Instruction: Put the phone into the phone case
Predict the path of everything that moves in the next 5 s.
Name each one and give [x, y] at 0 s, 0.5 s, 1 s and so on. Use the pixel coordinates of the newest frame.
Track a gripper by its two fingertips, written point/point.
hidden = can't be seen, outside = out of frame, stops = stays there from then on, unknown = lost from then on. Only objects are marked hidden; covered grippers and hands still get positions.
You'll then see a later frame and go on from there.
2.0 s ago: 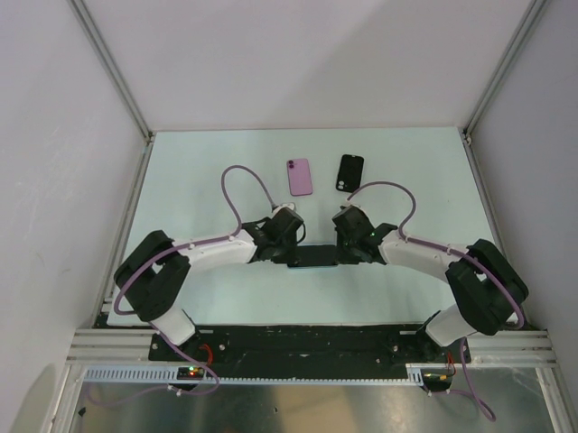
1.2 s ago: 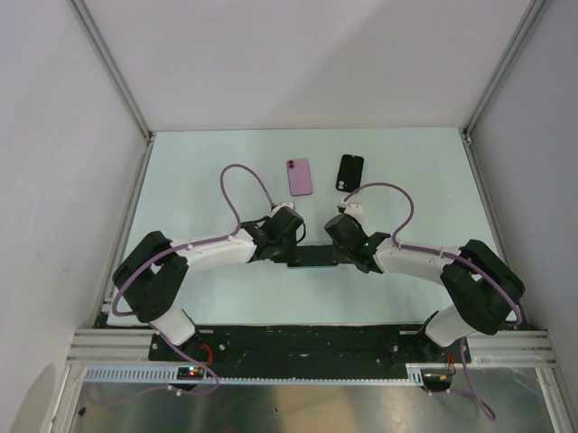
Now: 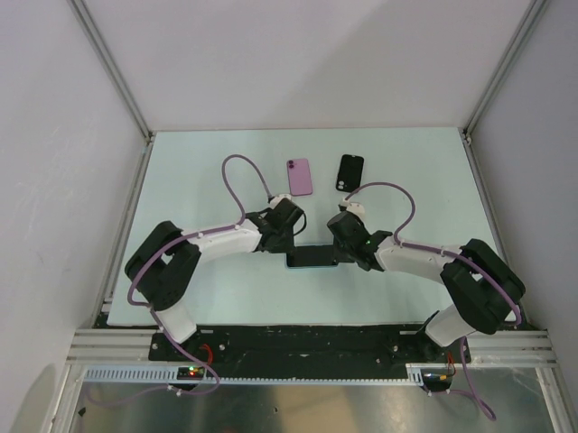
phone in light blue case: [312, 256] [310, 258] [307, 261] [308, 262] [301, 270] [291, 278] [291, 278] [292, 278] [293, 278] [299, 278] [302, 278]
robot's left gripper: [287, 249]/[287, 249] [288, 247]/[288, 247] [290, 236]/[293, 237] [276, 270]/[284, 267] [282, 268]/[289, 264] [276, 264]/[283, 261] [278, 288]/[285, 285] [281, 292]/[286, 290] [284, 293]/[287, 292] [287, 292]/[289, 292] [290, 292]/[291, 292]
robot's right gripper: [334, 256]/[336, 256] [332, 260]/[335, 260] [336, 251]/[343, 252] [327, 250]/[332, 251] [320, 272]/[323, 272] [314, 286]/[319, 287] [309, 284]/[319, 284] [305, 291]/[314, 290] [305, 292]/[311, 292] [304, 290]/[315, 289] [320, 285]/[321, 286]

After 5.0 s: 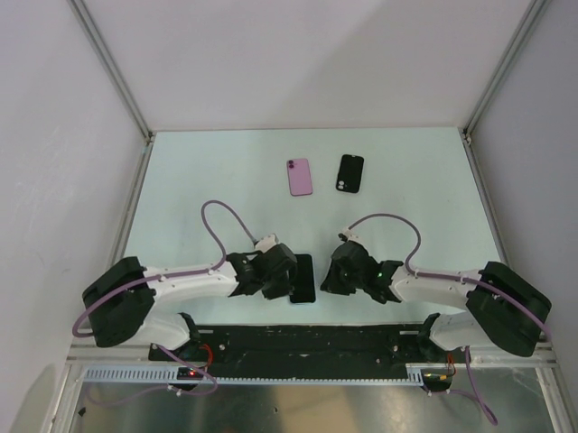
robot's left gripper: [290, 292]/[291, 292] [293, 292]/[293, 292] [293, 294]/[293, 294] [292, 295]/[292, 295] [293, 293]/[294, 293] [290, 274]/[294, 273] [286, 259]/[289, 258] [291, 260]/[293, 260] stops
robot's right gripper: [322, 287]/[322, 287] [320, 292]/[320, 292] [319, 292]/[319, 292] [319, 291]/[319, 291] [320, 272]/[323, 272] [317, 265]/[323, 265] [314, 267]/[321, 268] [313, 267]/[320, 268] [313, 264]/[318, 264] stops

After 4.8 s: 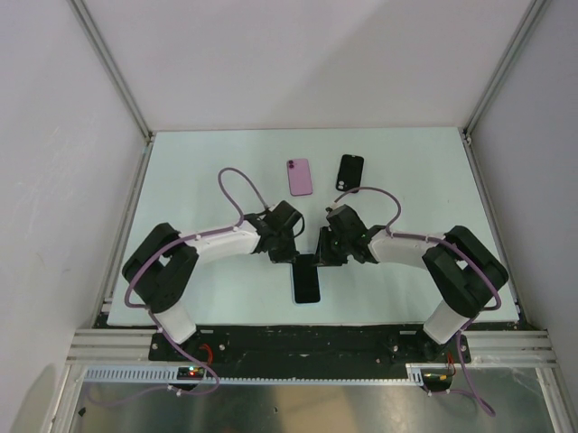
robot's left gripper: [294, 263]/[294, 263] [293, 265]/[293, 265] [293, 265]/[293, 265] [295, 261]/[297, 261] [288, 273]/[292, 272] [285, 276]/[290, 275] [294, 277]/[296, 276] [296, 278]/[297, 278] [291, 278]/[300, 276] [284, 271]/[313, 265] [300, 281]/[330, 276]
robot's right gripper: [313, 263]/[317, 263] [312, 263]/[317, 263] [312, 262]/[318, 262] [313, 259]/[318, 259] [312, 258]/[318, 258] [314, 260]/[323, 261] [312, 276]/[321, 276] [315, 277]/[320, 277] [312, 271]/[333, 271] [337, 247]/[363, 253] [365, 242]/[390, 251]

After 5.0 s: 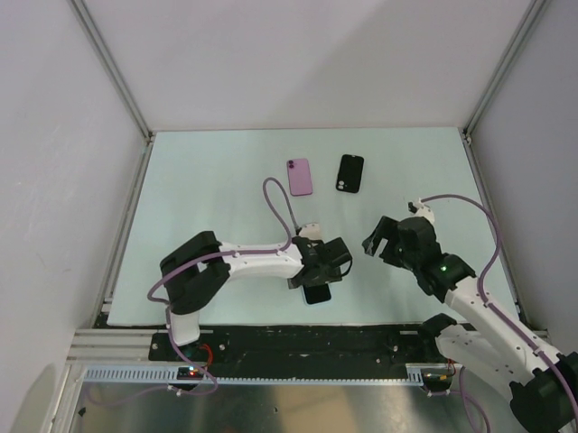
phone in light blue case: [314, 279] [304, 273] [280, 255] [250, 232] stops
black phone case: [350, 173] [350, 173] [350, 173] [350, 173] [350, 173] [350, 173] [350, 173] [350, 173] [330, 225] [320, 253] [318, 257]
robot's left gripper: [301, 282]/[330, 277] [303, 282]/[324, 278] [262, 255]/[283, 253] [240, 233]/[261, 234] [233, 232]/[261, 234] [214, 213]/[244, 205] [217, 227]/[247, 219] [220, 229]/[250, 219] [237, 232]/[266, 224] [270, 227]/[294, 227] [292, 222]/[307, 226]
robot's right gripper: [365, 243]/[390, 252] [365, 248]/[389, 256] [364, 245]/[388, 253] [356, 242]/[379, 250] [347, 230]/[371, 238] [344, 187]/[365, 193] [358, 178]/[368, 182] [361, 187]/[361, 187] [351, 237]/[351, 237] [328, 270]/[342, 268] [340, 278]/[344, 278]

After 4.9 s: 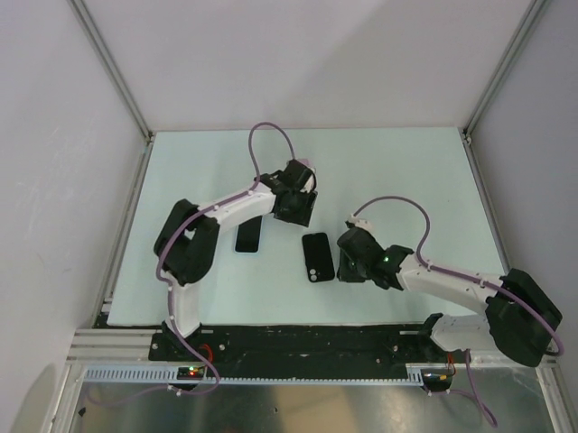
pink phone: [300, 177] [300, 177] [300, 177] [300, 177] [300, 177] [300, 177] [300, 177] [299, 177] [299, 177] [301, 186] [304, 203]
robot's left gripper: [291, 221]/[307, 225] [284, 211]/[307, 215] [284, 177]/[311, 174] [291, 182]/[315, 176] [293, 187]/[316, 178] [288, 190]/[309, 182] [283, 187]/[302, 178] [289, 187]/[303, 180] [290, 188]/[303, 181] [291, 196]/[303, 190] [292, 217]/[306, 213]
robot's right gripper: [338, 274]/[343, 274] [341, 276]/[345, 277] [350, 258]/[359, 260] [347, 254]/[356, 256] [346, 250]/[354, 252] [337, 211]/[343, 214] [322, 187]/[325, 191] [312, 178]/[314, 181] [310, 181]/[312, 184] [311, 190]/[314, 193] [313, 214]/[316, 216]

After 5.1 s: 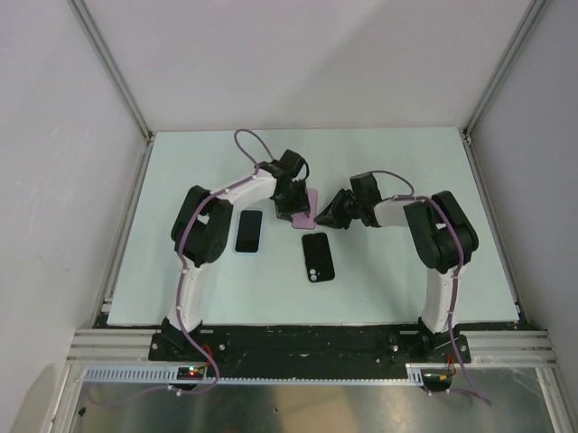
pink phone: [305, 208] [305, 208] [305, 208] [306, 210] [309, 218] [311, 220] [309, 220] [308, 218] [309, 216] hidden [310, 210]
robot's left gripper: [293, 220]/[308, 217] [290, 218]/[315, 217] [293, 217]/[317, 218] [295, 218]/[316, 218] [299, 227]/[320, 227] [302, 230]/[322, 228] [305, 227]/[317, 226] [298, 218]/[316, 218] [291, 223]/[313, 231] [294, 221]/[313, 235] [298, 219]/[311, 230]
robot's right gripper: [317, 219]/[319, 221] [335, 206]/[338, 209] [345, 209]/[349, 211] [347, 210]/[351, 213] [336, 208]/[345, 216] [316, 201]/[326, 209] [314, 202]/[314, 203] stops

